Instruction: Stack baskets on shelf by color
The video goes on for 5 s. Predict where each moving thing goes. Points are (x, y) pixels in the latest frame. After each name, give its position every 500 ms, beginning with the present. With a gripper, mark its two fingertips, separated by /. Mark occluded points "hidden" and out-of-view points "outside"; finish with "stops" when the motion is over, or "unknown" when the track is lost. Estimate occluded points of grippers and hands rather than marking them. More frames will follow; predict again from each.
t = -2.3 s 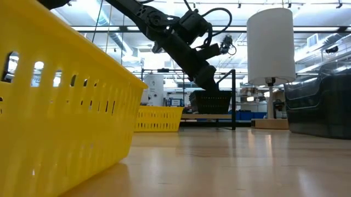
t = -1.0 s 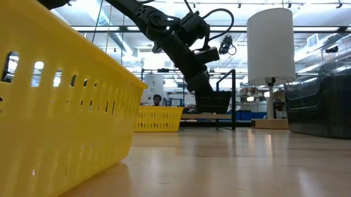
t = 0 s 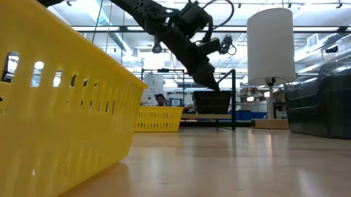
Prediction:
yellow slotted basket: (58, 103) (58, 103) (58, 103) (58, 103) (58, 103) (58, 103) (58, 103) (80, 90) (103, 76) (126, 63) (134, 70)
robot's left gripper: (215, 83)/(219, 87) (192, 77)/(192, 79) (168, 57)/(167, 56) (123, 77)/(122, 74) (101, 65)/(96, 56) (123, 50)/(117, 36) (112, 91)/(91, 74) (103, 115)/(92, 112) (109, 96)/(109, 96) (144, 66)/(144, 66) (144, 71)/(145, 71)

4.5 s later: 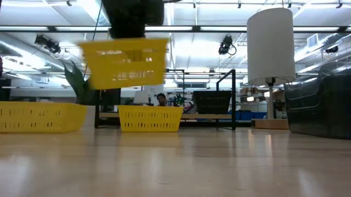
yellow slotted basket: (126, 63) (134, 70) (142, 78) (150, 85) (159, 91) (155, 92) (147, 91) (146, 95) (147, 100) (147, 105) (146, 111)
robot's left gripper: (144, 66)/(144, 66) (144, 71)/(145, 71) (139, 72)/(139, 72) (131, 83)/(131, 83) (138, 85)/(140, 84) (130, 87)/(132, 87) (114, 87)/(117, 86) (121, 90)/(124, 90) (118, 93)/(121, 93) (122, 91)/(124, 91) (116, 94)/(126, 93)

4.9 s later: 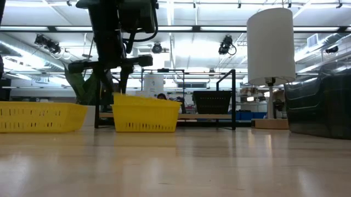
yellow slotted basket: (146, 110) (146, 115) (146, 115) (146, 115) (146, 115) (146, 115) (146, 115) (139, 115) (125, 115) (110, 115) (114, 113)
yellow slotted basket: (146, 119) (146, 119) (146, 119) (146, 119) (146, 119) (146, 119) (146, 119) (139, 119) (125, 119) (110, 119) (113, 117)
yellow slotted basket: (39, 117) (39, 117) (38, 117) (35, 117) (63, 100) (99, 79) (130, 67) (134, 84) (125, 91) (110, 94) (116, 91)
robot's left gripper: (118, 94)/(125, 93) (92, 92)/(112, 93) (74, 97)/(93, 100) (60, 110)/(71, 112) (74, 99)/(74, 99) (121, 55)/(121, 55) (155, 48)/(156, 48) (162, 71)/(162, 71) (154, 77)/(154, 77) (136, 86)/(136, 86) (115, 80)/(116, 80)

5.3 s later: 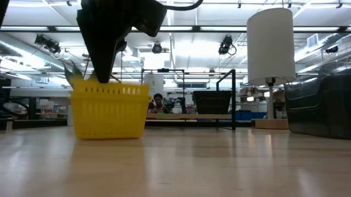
yellow slotted basket: (110, 114) (110, 113) (110, 113) (136, 101) (165, 86) (171, 94) (174, 97) (176, 100) stops
yellow slotted basket: (110, 118) (110, 118) (110, 118) (136, 105) (165, 89) (172, 96) (174, 99) (176, 102) stops
yellow slotted basket: (110, 103) (110, 109) (110, 109) (136, 97) (165, 84) (171, 91) (174, 95) (175, 97) stops
robot's left gripper: (106, 78)/(106, 77) (123, 65)/(129, 58) (117, 103)/(120, 106) (138, 97)/(138, 97) (168, 83)/(168, 84) (175, 91)/(175, 91) (181, 97)/(182, 98) (178, 89)/(181, 92) (164, 91)/(166, 93) (168, 92)/(170, 93) (171, 85)/(174, 87)

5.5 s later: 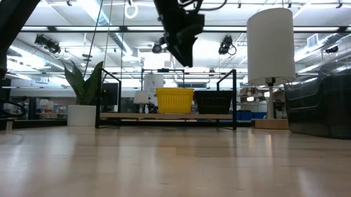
translucent gray bin stack: (326, 102) (326, 102) (326, 102) (326, 102) (326, 102) (320, 102) (290, 103) (261, 104) (249, 103) (250, 100) (251, 97)
robot's left gripper: (184, 64)/(190, 64) (179, 68)/(180, 69) (183, 71)/(184, 72) (202, 51)/(202, 51) (194, 5)/(194, 4) (160, 30)/(160, 30) (128, 15)/(128, 15) outside outside outside (90, 6)/(90, 6)
robot's right gripper: outside outside outside (232, 9)/(233, 10) (247, 25)/(248, 27) (295, 65)/(291, 64) (315, 89)/(309, 88) (277, 108)/(274, 108) (260, 104)/(255, 106) (217, 40)/(212, 45) (259, 30)/(249, 36)

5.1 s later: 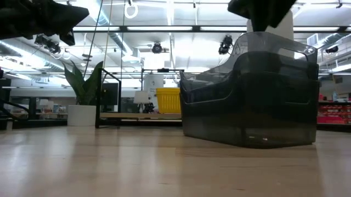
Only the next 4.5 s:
translucent gray bin stack: (251, 96) (251, 96) (251, 96) (250, 96) (245, 95) (189, 61) (156, 15) (146, 34) (139, 63) (134, 85)
robot's left gripper: (91, 7)/(90, 7) (92, 17)/(91, 17) (92, 25)/(92, 24) (93, 33)/(91, 31) stops
robot's right gripper: (270, 29)/(257, 37) (304, 34)/(268, 48) (305, 78)/(269, 83) (289, 93)/(265, 93) (277, 95)/(274, 95) (203, 53)/(202, 53) outside (141, 26)/(142, 26) (136, 63)/(136, 63) (132, 79)/(132, 79)

